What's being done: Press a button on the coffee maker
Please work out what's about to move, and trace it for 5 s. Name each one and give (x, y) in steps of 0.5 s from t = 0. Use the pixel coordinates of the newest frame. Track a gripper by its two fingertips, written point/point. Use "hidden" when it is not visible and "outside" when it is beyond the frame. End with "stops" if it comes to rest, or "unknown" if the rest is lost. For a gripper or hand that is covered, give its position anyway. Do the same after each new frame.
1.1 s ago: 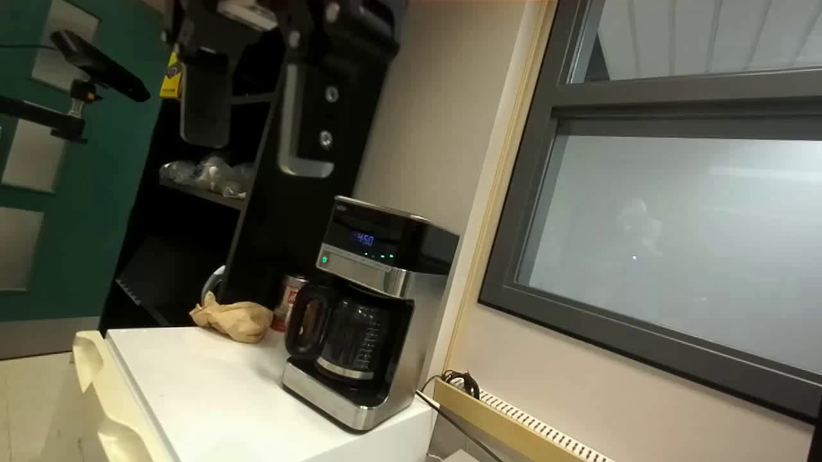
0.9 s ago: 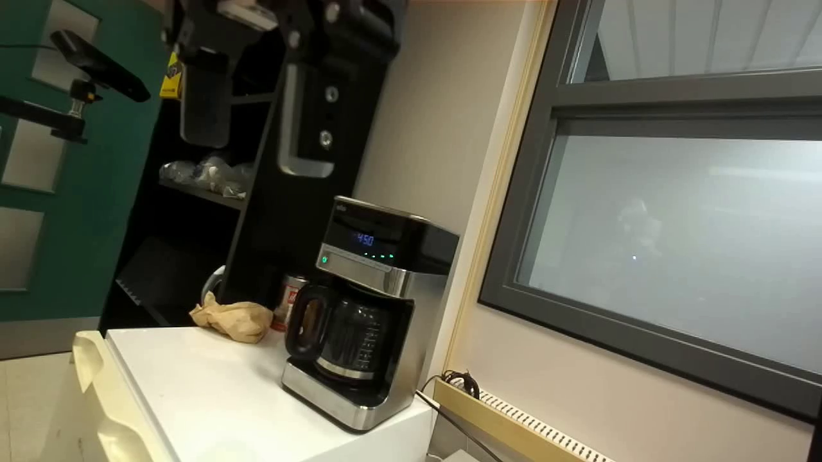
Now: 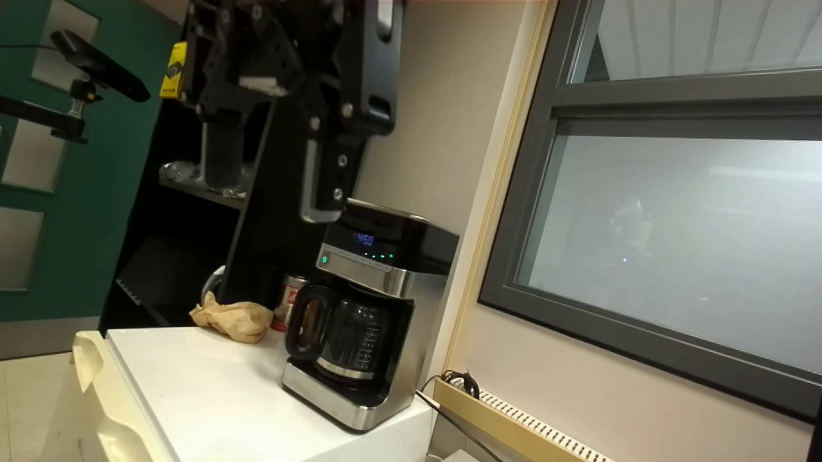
gripper: (315, 222)/(224, 192) (358, 273)/(302, 256) (351, 269)/(344, 267) (368, 279)/(367, 279) (373, 276)/(373, 276) (378, 271)/(377, 270) (377, 273)/(376, 273) (375, 271)/(375, 271) (368, 280)/(368, 279) (317, 311)/(317, 311) (278, 307)/(277, 306)

